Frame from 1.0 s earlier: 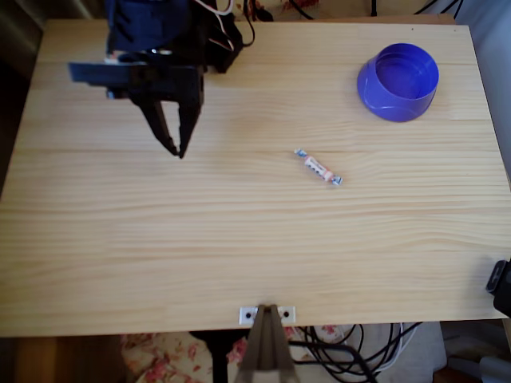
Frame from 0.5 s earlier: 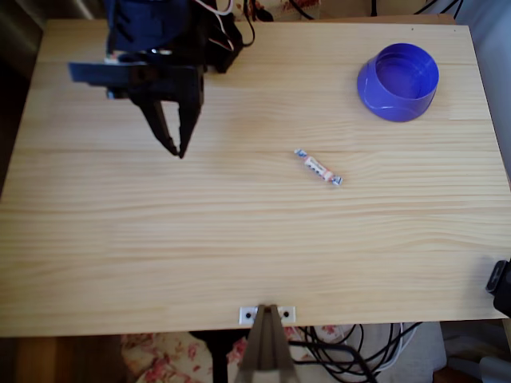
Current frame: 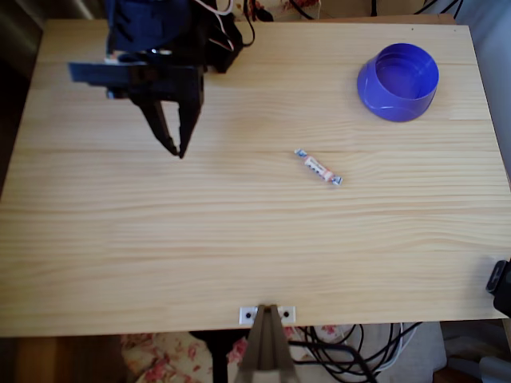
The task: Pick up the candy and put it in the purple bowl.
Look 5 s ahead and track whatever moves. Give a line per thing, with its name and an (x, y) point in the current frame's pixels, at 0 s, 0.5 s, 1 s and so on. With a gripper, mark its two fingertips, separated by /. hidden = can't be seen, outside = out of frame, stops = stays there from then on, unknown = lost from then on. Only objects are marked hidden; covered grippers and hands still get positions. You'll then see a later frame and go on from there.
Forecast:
wrapped candy: (318, 168) (318, 168) (318, 168) (318, 168) (318, 168) (318, 168) (318, 168) (318, 168) (318, 168) (328, 163) (371, 151)
gripper: (180, 157)/(180, 157) (182, 157)/(181, 157) (182, 157)/(182, 157) (177, 150)/(177, 150) (203, 138)/(203, 138) (282, 131)/(282, 131) (314, 150)/(301, 156) (317, 154)/(296, 165) (332, 159)/(311, 171) (332, 165)/(327, 168) (378, 149)/(370, 153)

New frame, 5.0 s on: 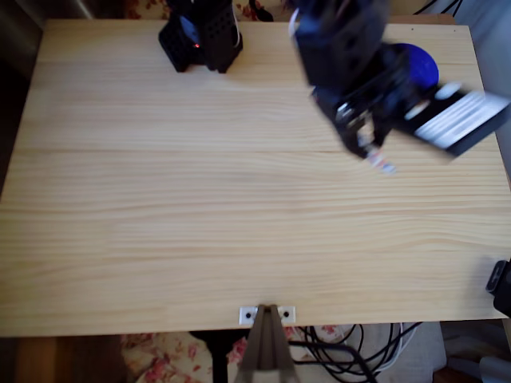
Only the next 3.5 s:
wrapped candy: (371, 151) (415, 73) (431, 44) (414, 63) (398, 81) stops
gripper: (378, 149)/(370, 153) (436, 50)/(431, 57) (435, 45)/(430, 54) (427, 54)/(425, 57) (356, 142)/(356, 142) (187, 169)/(187, 169) (182, 153)/(182, 153) (177, 154)/(177, 154)

